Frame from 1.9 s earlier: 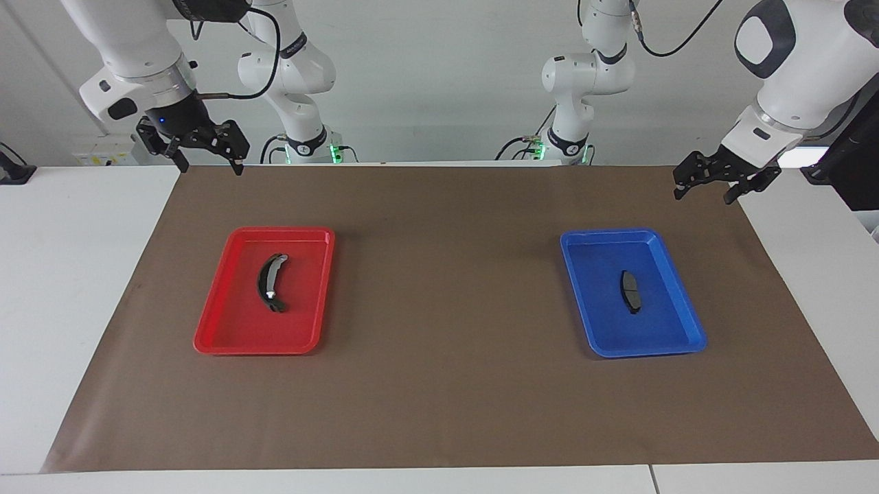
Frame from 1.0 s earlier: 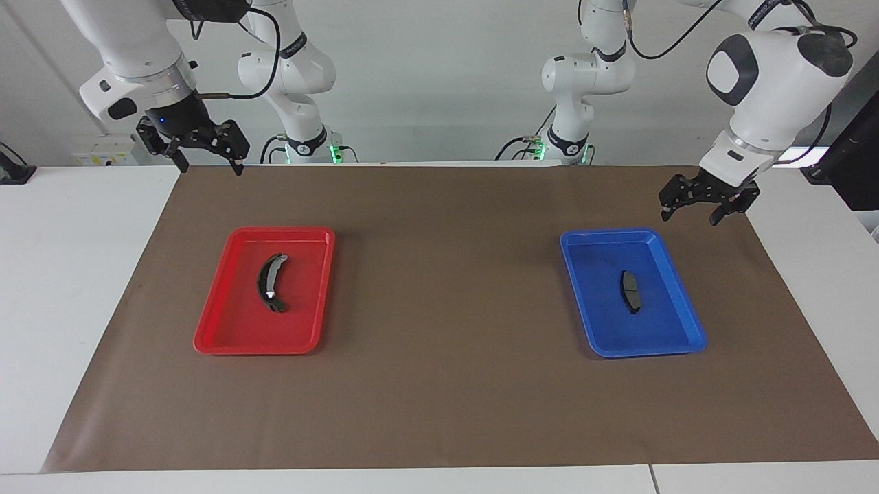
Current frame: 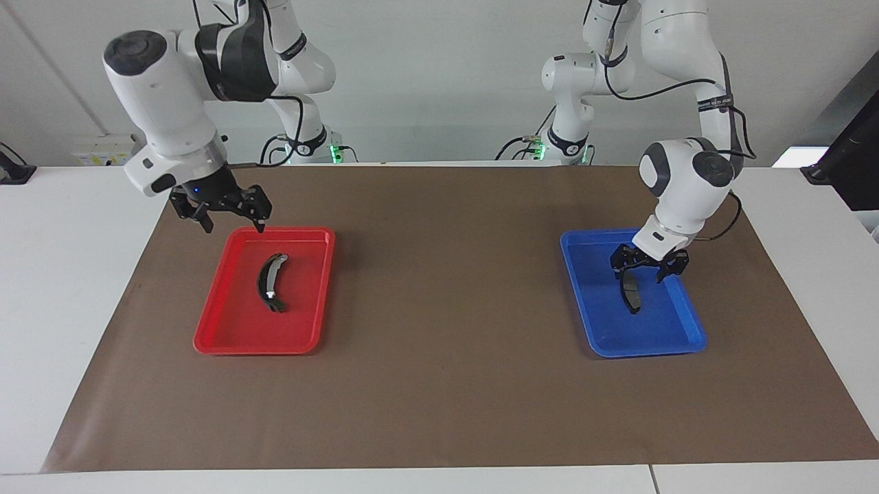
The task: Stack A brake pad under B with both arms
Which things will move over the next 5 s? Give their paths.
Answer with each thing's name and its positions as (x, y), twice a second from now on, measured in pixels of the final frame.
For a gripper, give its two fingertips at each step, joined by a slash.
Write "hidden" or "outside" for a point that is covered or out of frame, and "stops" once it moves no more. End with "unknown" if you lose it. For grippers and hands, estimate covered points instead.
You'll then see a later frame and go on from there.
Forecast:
small dark brake pad: (630, 291) (630, 291) (593, 284) (544, 275) (492, 272) (462, 280) stops
curved black and silver brake shoe: (272, 281) (272, 281) (272, 281) (272, 281) (272, 281) (281, 277) (309, 272) (365, 272) (426, 276) (449, 277) (452, 277)
robot's left gripper: (623, 276)/(660, 279) (618, 286)/(649, 289) (627, 283)/(643, 285) (570, 269)/(587, 270) (479, 264)/(495, 265) (451, 279)/(466, 280) (446, 280)/(479, 281) (547, 264)/(587, 269) (632, 254)/(676, 258) (666, 219)/(711, 221) (682, 197)/(727, 198)
robot's right gripper: (211, 230)/(259, 230) (245, 277)/(287, 273) (244, 284)/(283, 279) (250, 287)/(286, 282) (261, 288)/(279, 286) (259, 281)/(277, 278) (294, 276)/(313, 273) (354, 273)/(372, 273) (415, 277)/(433, 277) (435, 280)/(452, 280) (438, 283)/(455, 284)

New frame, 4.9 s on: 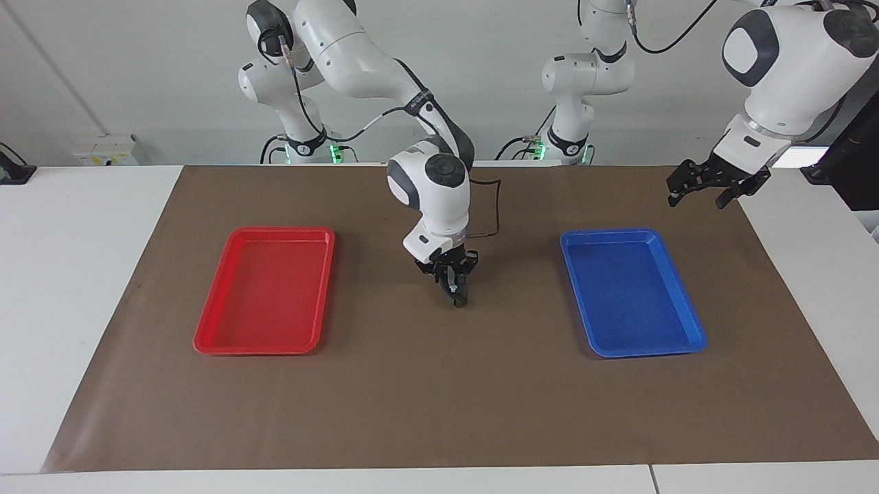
robot's right gripper: (438, 282)/(454, 282) (437, 285)/(454, 285) (438, 286)/(455, 286) (439, 286)/(455, 286) (434, 285)/(460, 285) (393, 285)/(433, 288) (267, 248)/(311, 255) (180, 207)/(228, 213) (176, 178)/(225, 184) (182, 172)/(231, 177) (181, 172)/(231, 176)

